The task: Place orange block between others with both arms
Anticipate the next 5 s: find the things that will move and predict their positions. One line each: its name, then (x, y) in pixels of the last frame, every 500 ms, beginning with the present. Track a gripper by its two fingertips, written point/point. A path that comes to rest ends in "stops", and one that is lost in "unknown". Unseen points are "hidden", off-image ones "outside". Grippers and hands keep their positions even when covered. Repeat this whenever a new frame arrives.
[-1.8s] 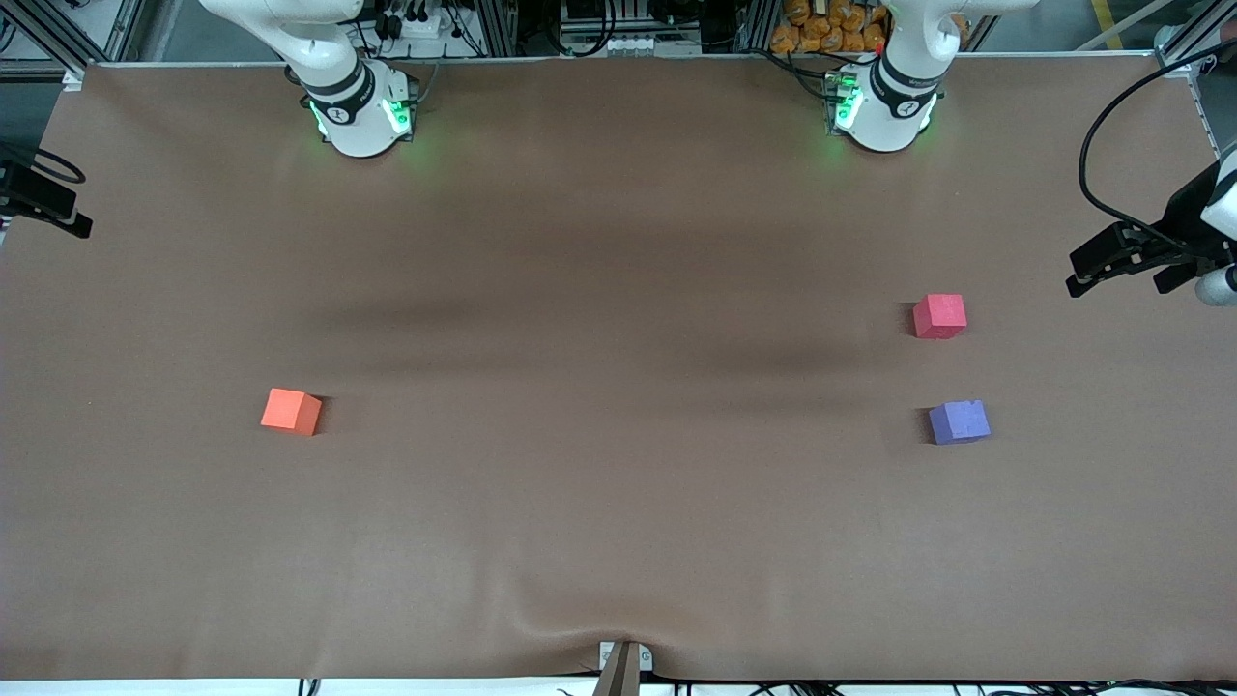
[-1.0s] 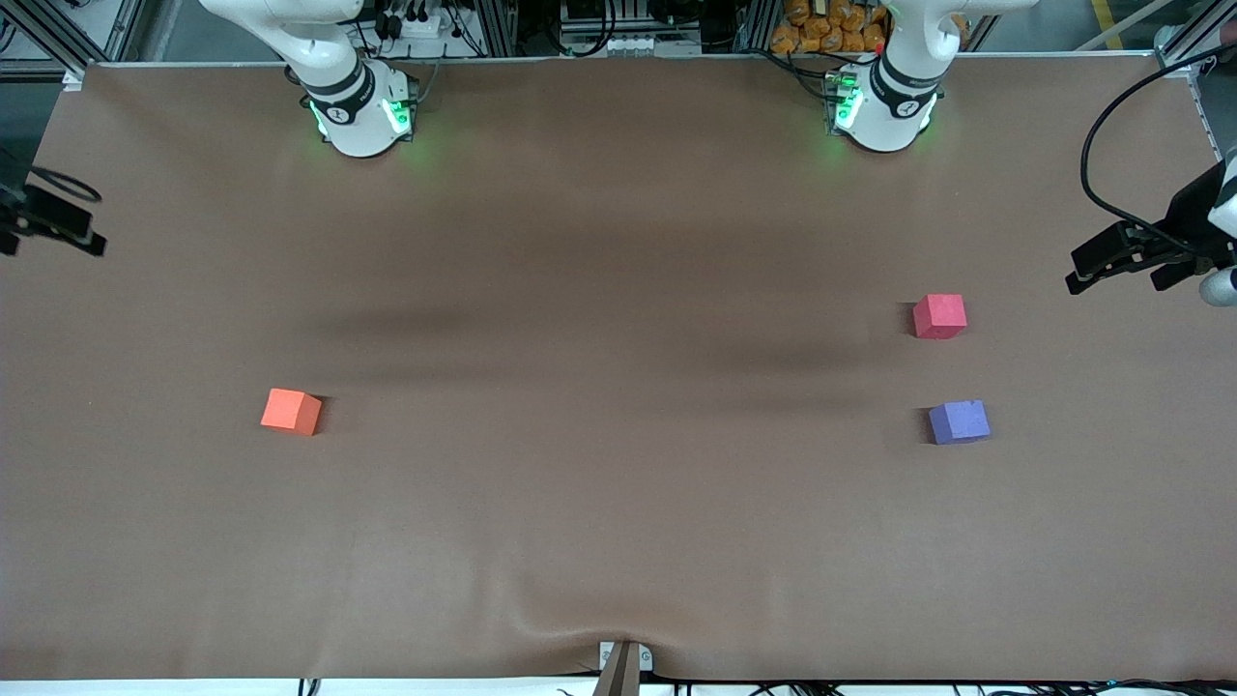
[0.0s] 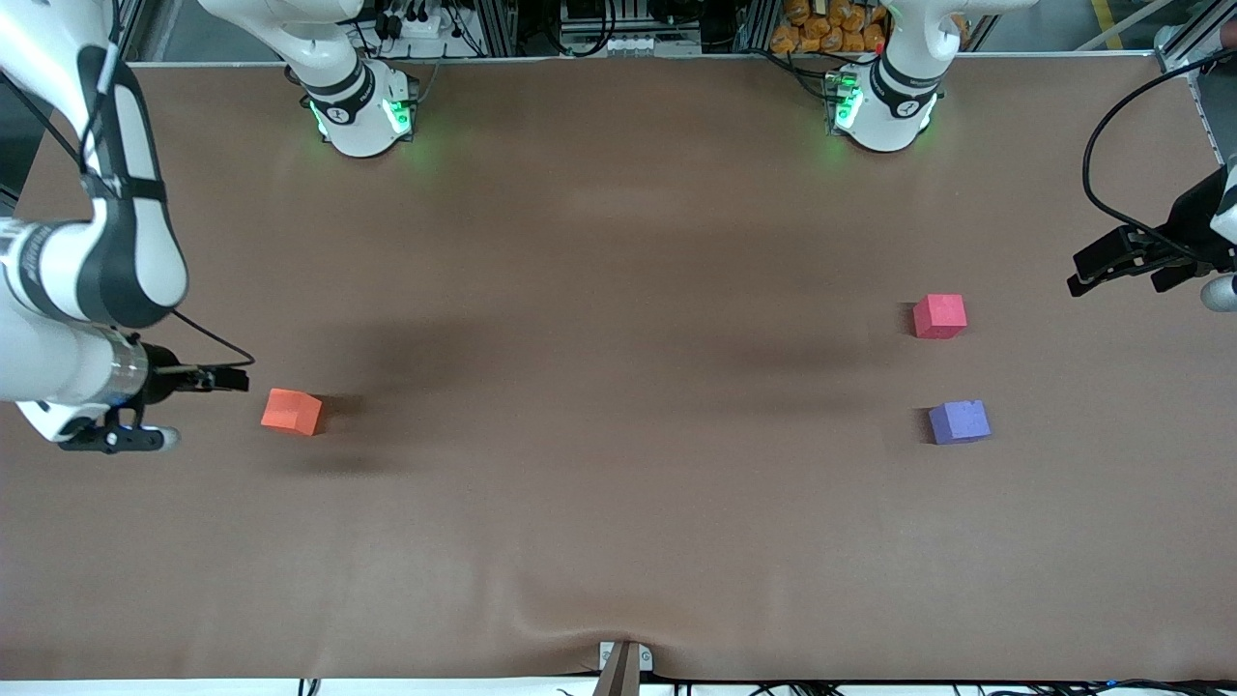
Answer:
orange block: (290, 412) (290, 412) (290, 412) (290, 412) (290, 412) (288, 415) (285, 418) (299, 423) (366, 420) (456, 407) (521, 396)
robot's right gripper: (182, 384)/(241, 384) (216, 404)/(271, 404) (226, 415)/(280, 414) (244, 410)/(295, 412) (255, 406)/(305, 408) (264, 409)/(309, 410) (269, 417)/(299, 418) (259, 425)/(290, 423) (358, 419)/(389, 413) (439, 409)/(471, 407) (502, 394)/(534, 394)

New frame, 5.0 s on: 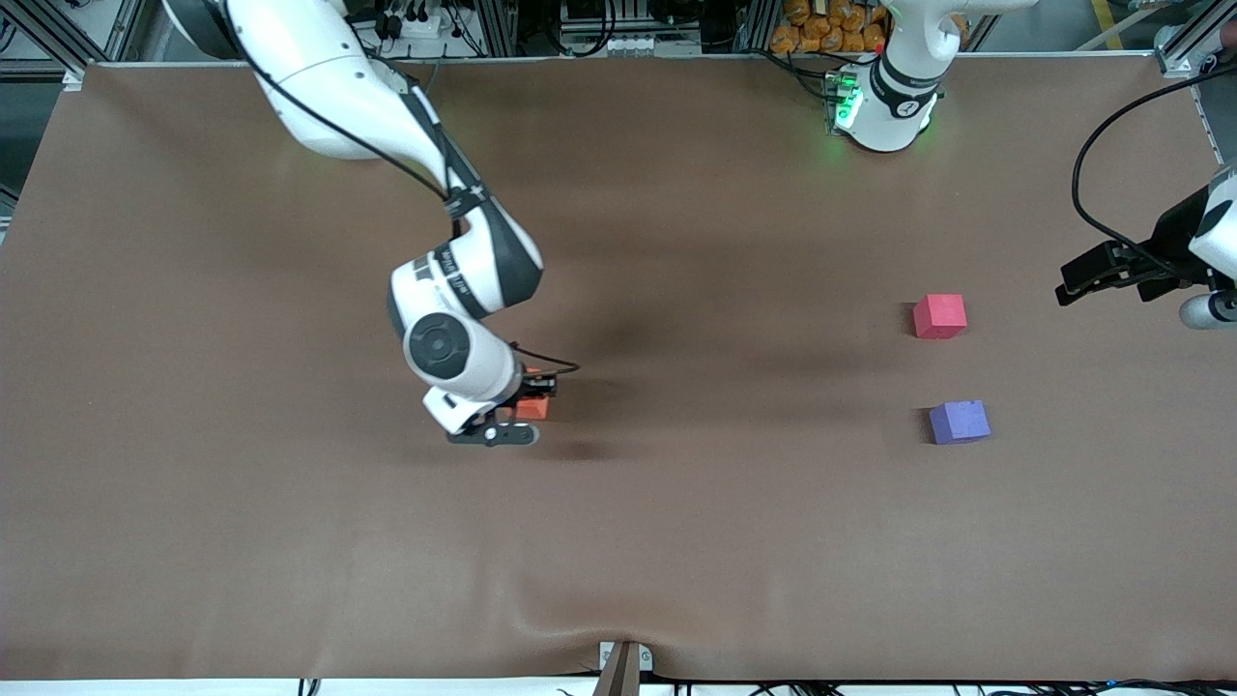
orange block: (528, 394) (593, 379) (599, 375) (605, 372) stops
robot's left gripper: (1063, 299)/(1138, 294) (1058, 303)/(1133, 298) (1058, 303)/(1132, 298) (1057, 304)/(1131, 299) (1057, 304)/(1131, 299) (1021, 304)/(1092, 303) (898, 316)/(967, 315) (810, 342)/(876, 338) (709, 369)/(772, 363) (648, 367)/(707, 364) (601, 360)/(656, 359)
robot's right gripper: (509, 392)/(540, 392) (575, 369)/(605, 370) (590, 367)/(619, 368) (585, 367)/(634, 367) (559, 373)/(612, 377) (479, 395)/(536, 398) (425, 424)/(482, 417) (361, 457)/(418, 439) (308, 487)/(366, 461) (254, 491)/(314, 468) (122, 413)/(191, 394)

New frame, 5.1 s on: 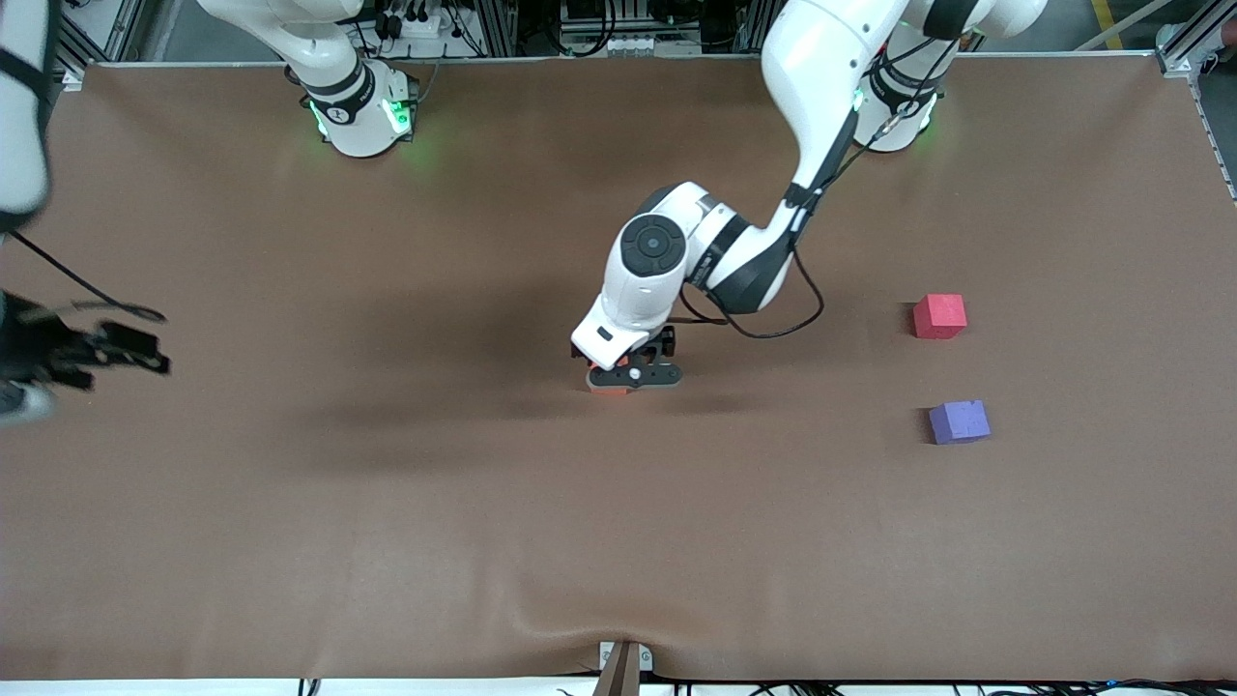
orange block: (609, 369) (609, 369) (609, 369) (610, 370) (614, 373) (644, 384) (740, 397) (859, 391) (909, 377) (957, 363) (959, 361)
robot's left gripper: (592, 360)/(646, 358) (582, 373)/(634, 372) (582, 368)/(632, 368) (586, 369)/(633, 369) (590, 371)/(620, 371) (618, 382)/(648, 380) (718, 398)/(749, 392) (858, 391)/(889, 384) (935, 372)/(965, 368) (939, 364)/(969, 362) (940, 358)/(969, 356)
robot's right gripper: (92, 382)/(164, 367) (37, 284)/(114, 280) (38, 254)/(112, 258) (30, 246)/(106, 251) (17, 235)/(97, 239) outside/(83, 228) stops

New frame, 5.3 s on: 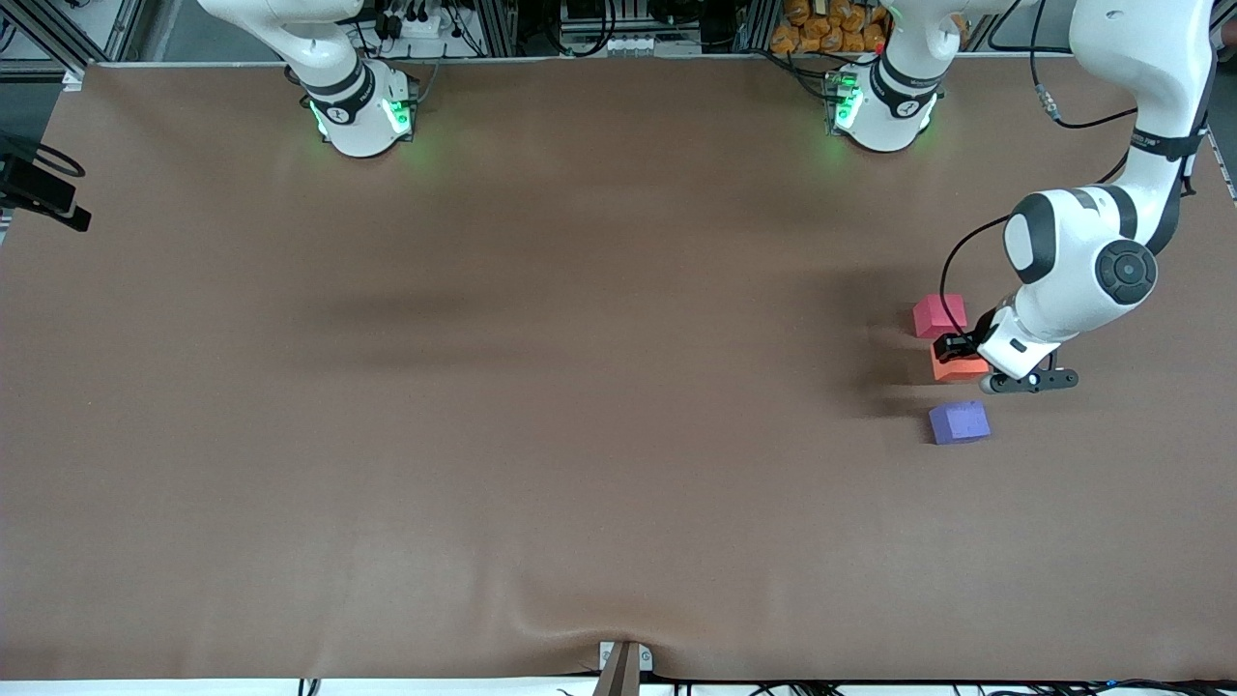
robot's left gripper: (942, 359)/(971, 356) (939, 361)/(967, 359) (935, 364)/(963, 362) (932, 369)/(962, 366) (937, 370)/(988, 366) (986, 374)/(1045, 371) (1037, 374)/(1106, 371) (1080, 307)/(1158, 306) (1097, 241)/(1178, 241) (1117, 234)/(1199, 231) (1119, 235)/(1203, 232)

